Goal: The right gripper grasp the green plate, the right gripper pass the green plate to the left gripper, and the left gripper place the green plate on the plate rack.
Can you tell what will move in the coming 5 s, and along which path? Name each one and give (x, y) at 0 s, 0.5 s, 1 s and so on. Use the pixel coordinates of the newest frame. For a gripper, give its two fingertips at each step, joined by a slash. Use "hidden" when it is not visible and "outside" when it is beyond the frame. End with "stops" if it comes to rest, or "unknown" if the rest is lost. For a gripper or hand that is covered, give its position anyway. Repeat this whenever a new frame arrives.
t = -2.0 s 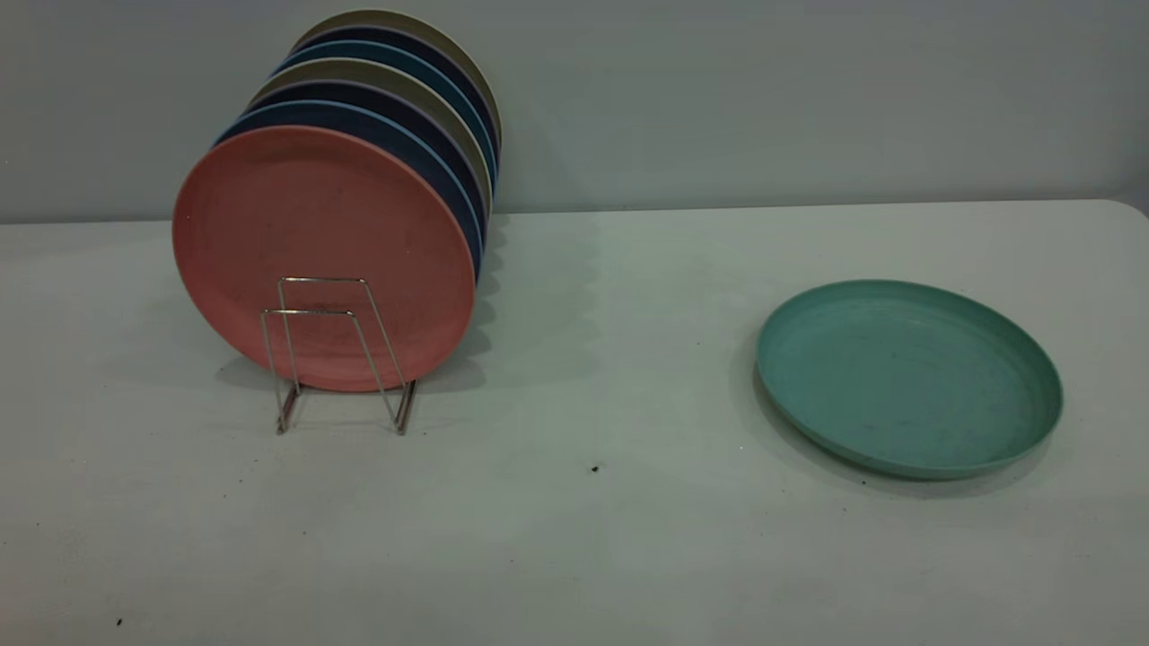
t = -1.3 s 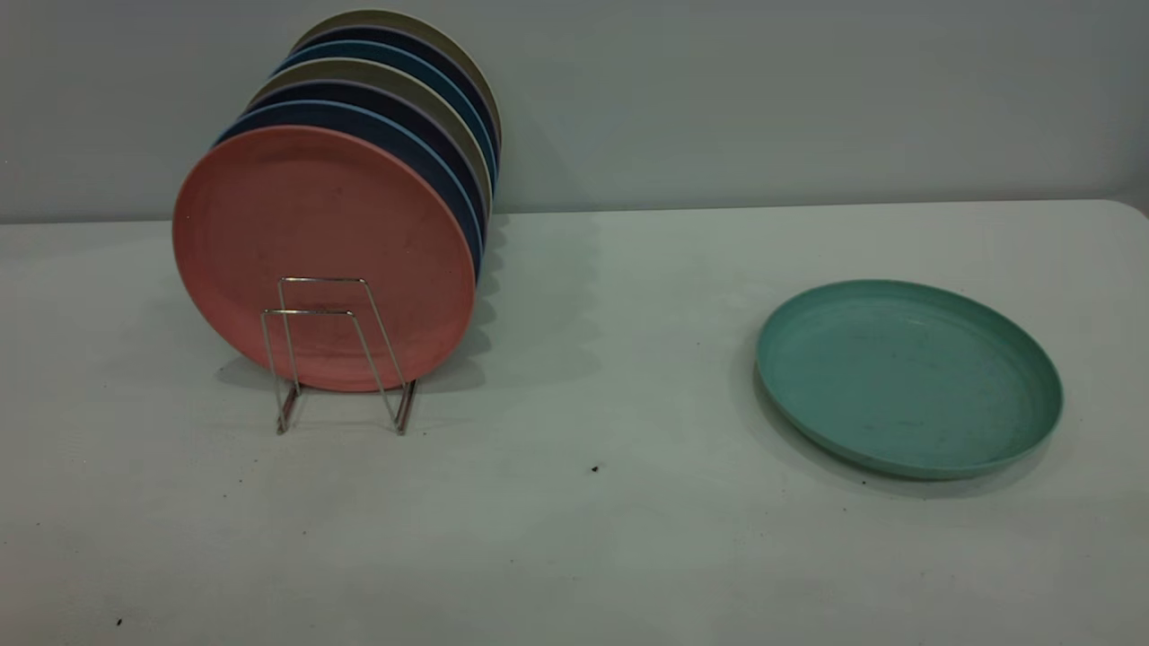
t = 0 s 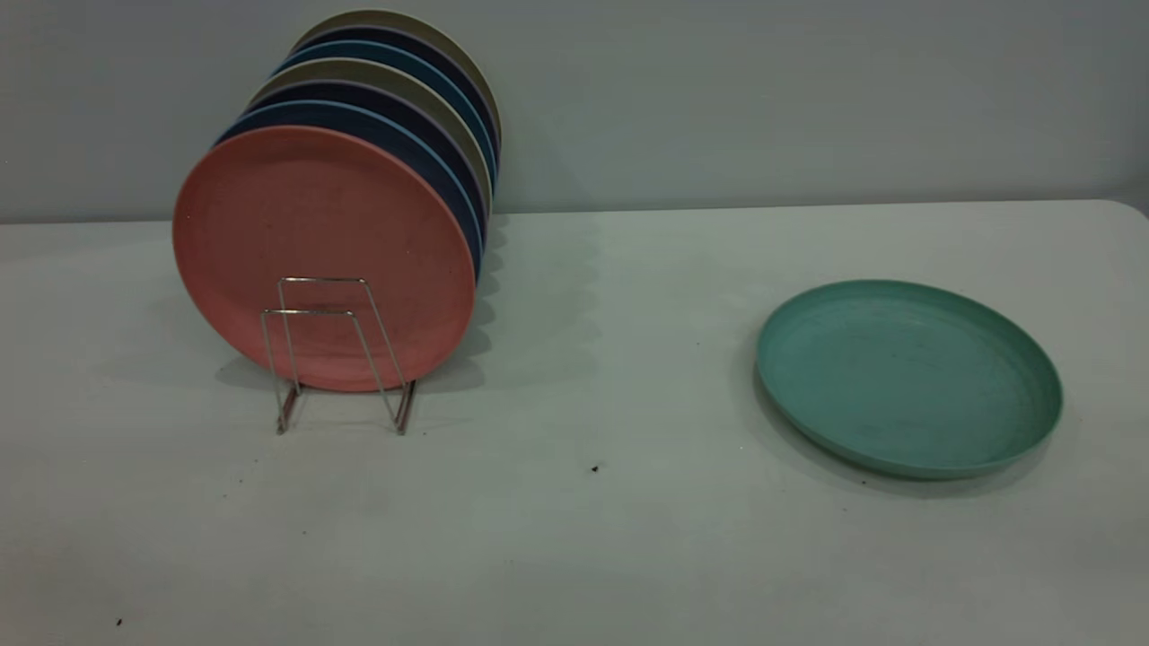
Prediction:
green plate: (908, 377) (908, 377) (908, 377) (908, 377) (908, 377) (842, 355) (775, 333) (708, 311) (620, 263) (478, 199) (207, 110)
robot's left gripper: outside outside (147, 94)/(205, 78) (492, 216)/(549, 210) (550, 267)/(607, 265) (547, 262)/(605, 260) (565, 256)/(625, 242) (583, 284)/(633, 268) (608, 280)/(623, 276) (428, 121)/(439, 121) outside
robot's right gripper: outside outside (1008, 277)/(1082, 303) (1039, 316)/(1104, 351) (1040, 375)/(1090, 412) (992, 404)/(1020, 425) (919, 337)/(919, 338) (829, 313)/(830, 314) (793, 302)/(807, 314) outside/(957, 20) outside/(1113, 31)

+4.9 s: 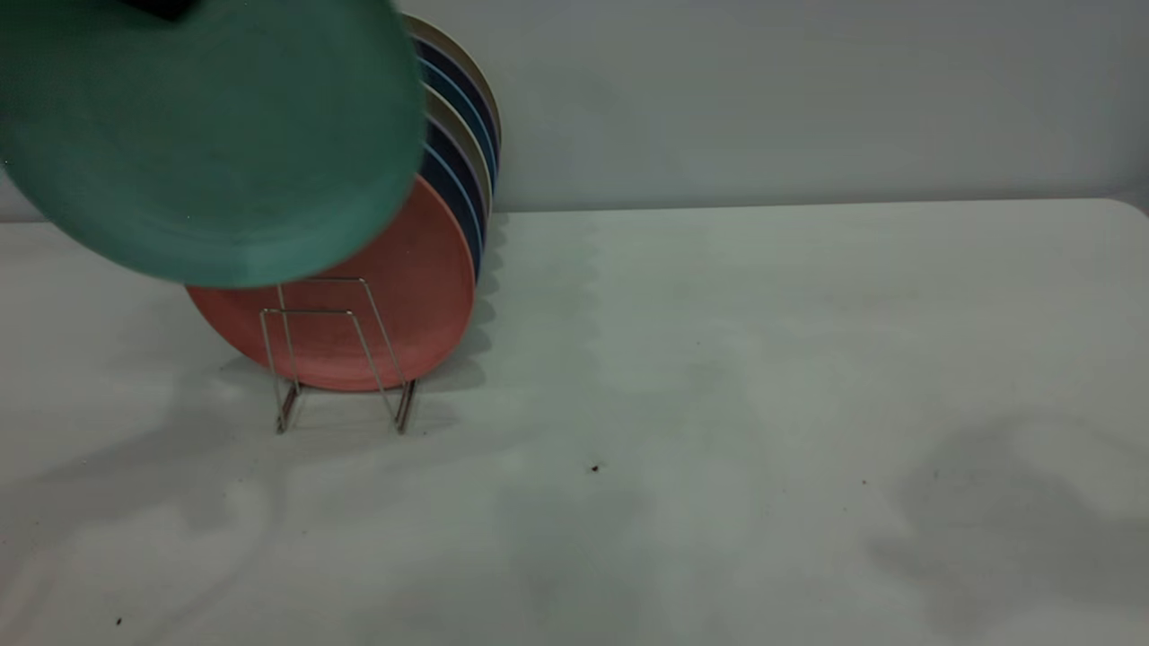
green plate: (208, 102) (203, 133) (234, 168) (271, 217) (294, 265) (307, 289) stops
robot's left gripper: outside (194, 7)/(190, 26) (253, 67)/(249, 85) (279, 140)/(275, 156) (293, 145)/(286, 179) (255, 73)/(257, 122) outside outside outside outside outside

